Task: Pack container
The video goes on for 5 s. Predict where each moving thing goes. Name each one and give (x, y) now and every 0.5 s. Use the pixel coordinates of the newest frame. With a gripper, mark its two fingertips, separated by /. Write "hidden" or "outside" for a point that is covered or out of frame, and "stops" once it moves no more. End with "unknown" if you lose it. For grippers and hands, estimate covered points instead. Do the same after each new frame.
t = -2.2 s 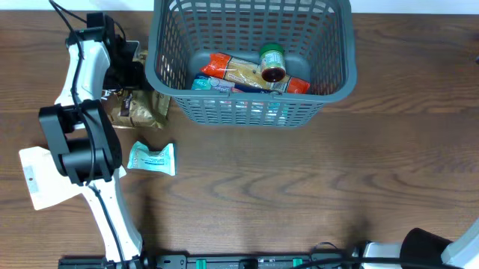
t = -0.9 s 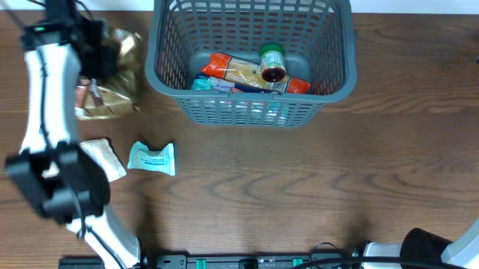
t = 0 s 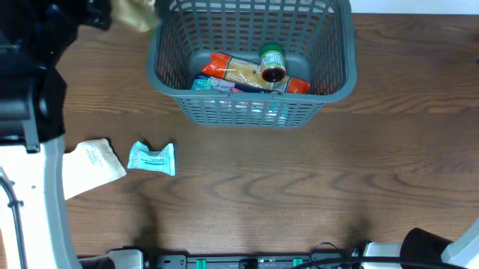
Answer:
gold coffee bag: (133, 6) (220, 20) (243, 36) (233, 53) (227, 63) stops
jar with green lid: (272, 63) (272, 63) (272, 63) (273, 63) (296, 64) stops
left gripper: (116, 0)/(118, 9) (205, 1)/(208, 8) (232, 17)/(235, 24) (225, 22)/(236, 41) (210, 11)/(239, 25) (111, 22)/(138, 46) (68, 65)/(88, 97) (64, 119)/(75, 158) (65, 132)/(76, 171) (68, 145)/(78, 181) (75, 152)/(82, 184)

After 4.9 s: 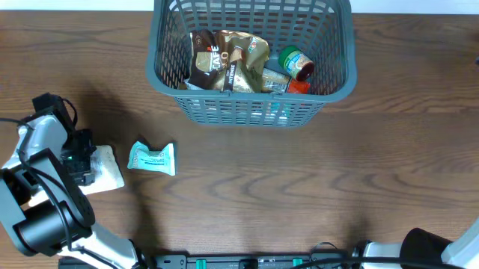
white pouch: (71, 173) (70, 172) (67, 170) (53, 131) (39, 61) (96, 14) (170, 16) (192, 18) (209, 25) (224, 33) (225, 36)
left gripper: (75, 151)/(82, 184) (75, 158)/(80, 179) (74, 162)/(76, 172) (59, 124)/(62, 132) (43, 55)/(48, 60) (103, 2)/(110, 3) (182, 2)/(188, 5) (205, 5)/(209, 9) (223, 20)/(226, 24) (234, 27)/(239, 32) (225, 17)/(239, 21)

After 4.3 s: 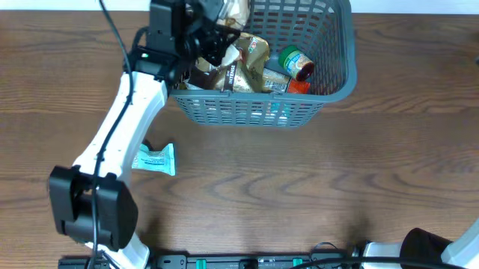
white pouch: (223, 31) (224, 35) (226, 38) stops
small teal packet: (152, 158) (152, 158) (152, 158) (152, 158) (152, 158) (152, 158) (152, 158) (152, 158) (152, 158) (153, 150) (147, 117)
left gripper: (237, 31)/(239, 35) (228, 20)/(239, 24) (219, 10)/(239, 14) (177, 2)/(199, 17) (107, 54)/(133, 73) (128, 103)/(125, 142) (152, 125)/(143, 165) (158, 135)/(150, 172) (158, 143)/(152, 172) (156, 142)/(153, 155) (148, 112)/(146, 124)

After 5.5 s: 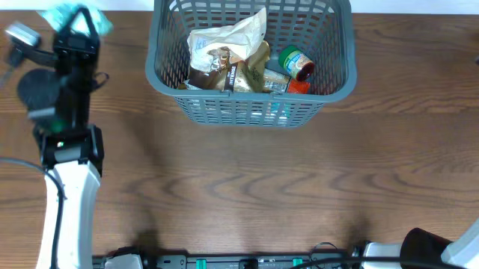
small teal packet: (76, 19) (112, 10) (186, 15) (212, 9) (227, 18) (248, 31) (264, 39) stops
left gripper: (78, 9)/(85, 9) (115, 0)/(122, 0) (194, 4)/(200, 6) (220, 2)/(226, 3) (229, 10)/(236, 16) (224, 9)/(246, 25) (206, 3)/(235, 17) (136, 1)/(164, 9) (67, 3)/(100, 14) (39, 4)/(75, 18) (40, 6)/(77, 19)

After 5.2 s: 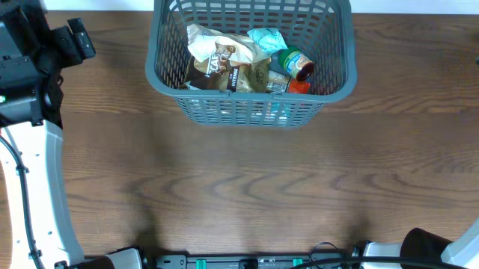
right gripper: outside outside (451, 52)/(478, 80) (392, 108)/(458, 123) (357, 135)/(420, 137) (344, 142)/(403, 142) (339, 144)/(396, 143) (333, 147)/(390, 143) stops

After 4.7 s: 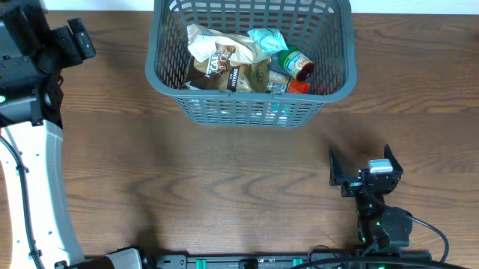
left gripper: (40, 6)/(77, 20) (40, 6)/(77, 20) (39, 7)/(77, 21) (39, 18)/(82, 29) (55, 61)/(101, 66) (72, 104)/(121, 103) (87, 139)/(139, 134) (99, 142)/(146, 137) (103, 145)/(148, 140) (106, 146)/(150, 141) (109, 149)/(153, 145)

